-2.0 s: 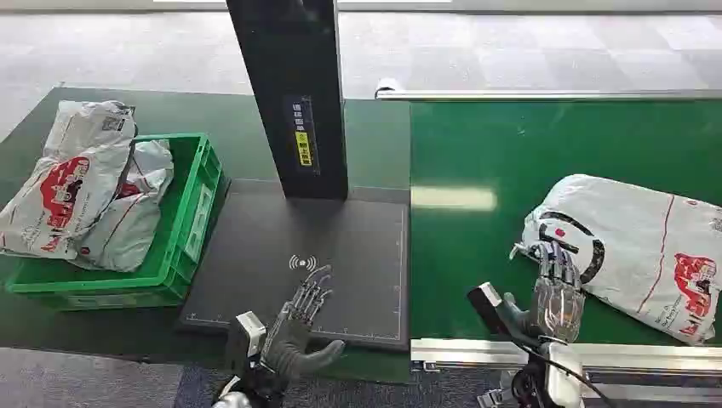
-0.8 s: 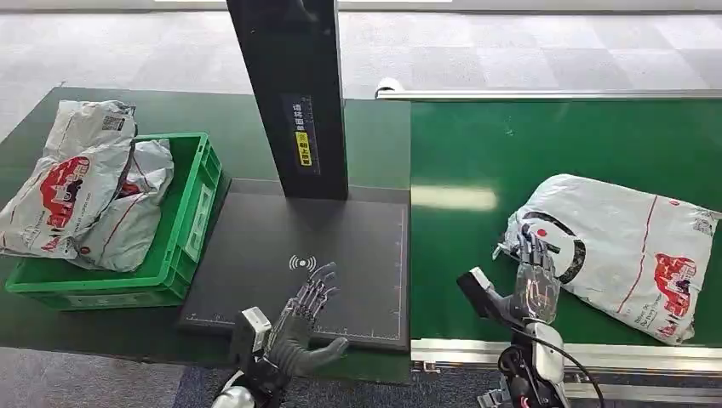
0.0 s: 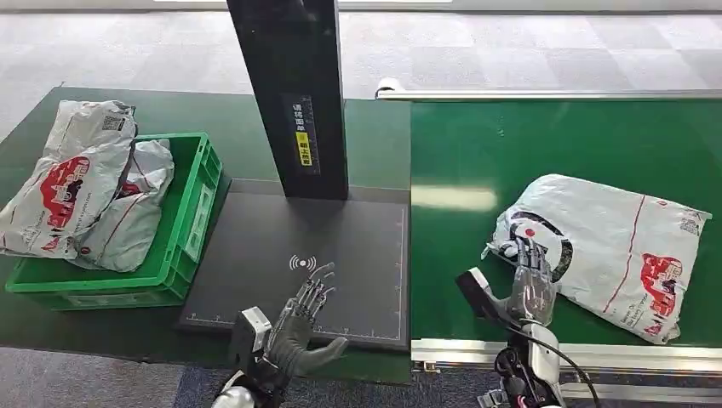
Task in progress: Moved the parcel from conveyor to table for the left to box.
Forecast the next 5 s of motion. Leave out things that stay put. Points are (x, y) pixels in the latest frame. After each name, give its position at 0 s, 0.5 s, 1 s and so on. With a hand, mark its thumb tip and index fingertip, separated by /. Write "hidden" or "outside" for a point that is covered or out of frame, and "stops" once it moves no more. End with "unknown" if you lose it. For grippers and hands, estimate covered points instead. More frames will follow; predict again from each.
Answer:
white plastic mailer parcel with red and black print: (602, 252) (594, 252) (587, 252) (579, 252) (571, 252) (563, 252) (555, 252) (548, 252) (541, 252) (533, 252) (527, 252)
right robot hand: (485, 287)/(519, 238) (492, 293)/(526, 245) (492, 295)/(527, 246) (489, 296)/(523, 247) (475, 290)/(507, 241) (471, 286)/(502, 236) (471, 290)/(503, 241) (477, 298)/(508, 251) (482, 307)/(512, 260) (483, 308)/(512, 261) (487, 306)/(512, 266)

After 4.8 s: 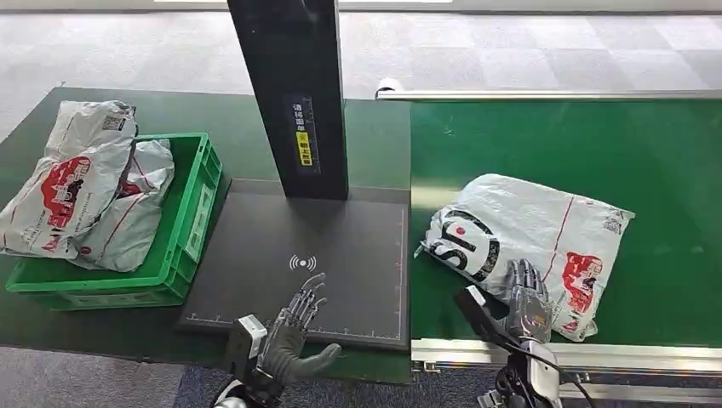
white plastic mailer parcel with red and black print: (528, 252) (525, 251) (531, 248) (538, 237) (534, 203) (465, 203) (395, 204) (373, 203) (362, 206) (352, 214) (342, 222)
left robot hand: (338, 347)/(325, 275) (338, 347)/(324, 275) (330, 340)/(314, 269) (318, 330)/(298, 260) (289, 311)/(257, 243) (256, 299)/(216, 233) (223, 288)/(175, 223) (216, 285)/(166, 222) (215, 284)/(163, 221) (212, 283)/(160, 220) (210, 281)/(157, 218)
right robot hand: (483, 308)/(512, 261) (494, 304)/(511, 273) (509, 299)/(523, 273) (533, 285)/(549, 265) (565, 246)/(597, 233) (485, 247)/(509, 229) (404, 249)/(421, 224) (369, 252)/(376, 226) (347, 257)/(346, 231) (330, 262)/(327, 235) (313, 267)/(307, 239)

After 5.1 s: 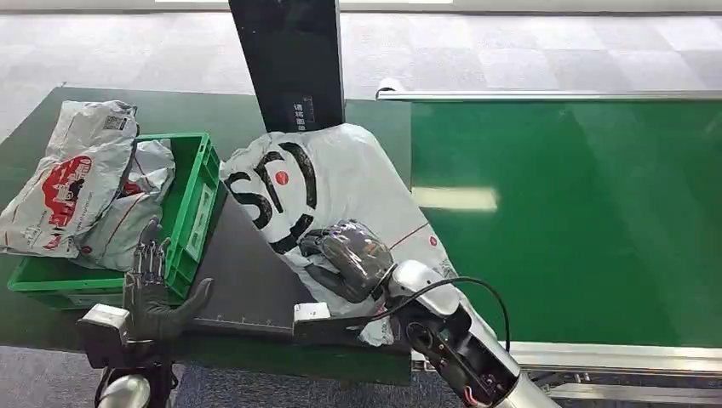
white plastic mailer parcel with red and black print: (340, 223) (336, 229) (360, 256) (376, 275) (376, 277) (377, 277) (378, 275) (384, 273) (395, 274) (367, 294) (302, 250)
left robot hand: (210, 281)/(157, 218) (210, 280)/(157, 218) (211, 281)/(158, 221) (213, 284)/(162, 222) (254, 321)/(225, 242) (321, 357)/(322, 270) (363, 363)/(384, 292) (383, 358)/(405, 313) (398, 353)/(413, 334) (344, 336)/(357, 310) (262, 292)/(276, 268)
right robot hand: (309, 268)/(303, 240) (300, 276)/(295, 245) (313, 279)/(294, 223) (325, 272)/(311, 195) (391, 252)/(412, 174) (453, 247)/(496, 174) (470, 249)/(521, 178) (488, 246)/(550, 178) (512, 246)/(589, 180) (528, 252)/(609, 190) (540, 261)/(626, 202)

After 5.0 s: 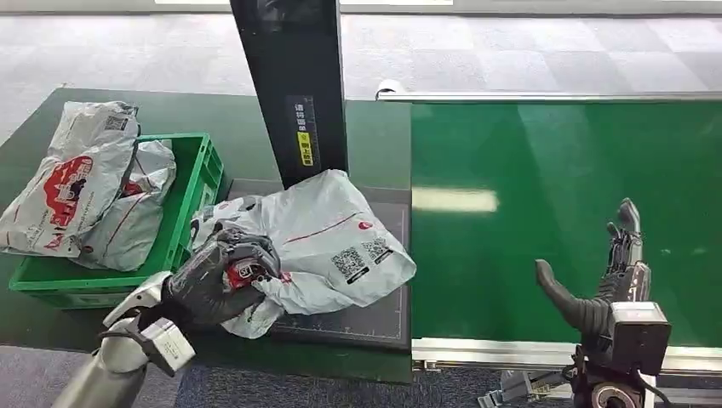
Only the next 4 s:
white plastic mailer parcel with red and black print: (302, 250) (70, 135) (38, 139) (43, 138) (73, 133) (66, 141) (60, 148) (49, 154) (20, 154)
left robot hand: (262, 292)/(276, 268) (79, 194)/(70, 166) (47, 183)/(41, 158) (76, 160)/(69, 136) (147, 131)/(135, 106) (144, 136)/(132, 97) (142, 140)/(128, 87) (164, 169)/(151, 103) (285, 295)/(278, 219)
right robot hand: (540, 261)/(626, 202) (536, 264)/(623, 202) (526, 259)/(609, 197) (517, 249)/(596, 186) (509, 234)/(584, 170) (508, 237)/(584, 174) (507, 239)/(583, 178) (500, 248)/(571, 188) (468, 284)/(516, 219)

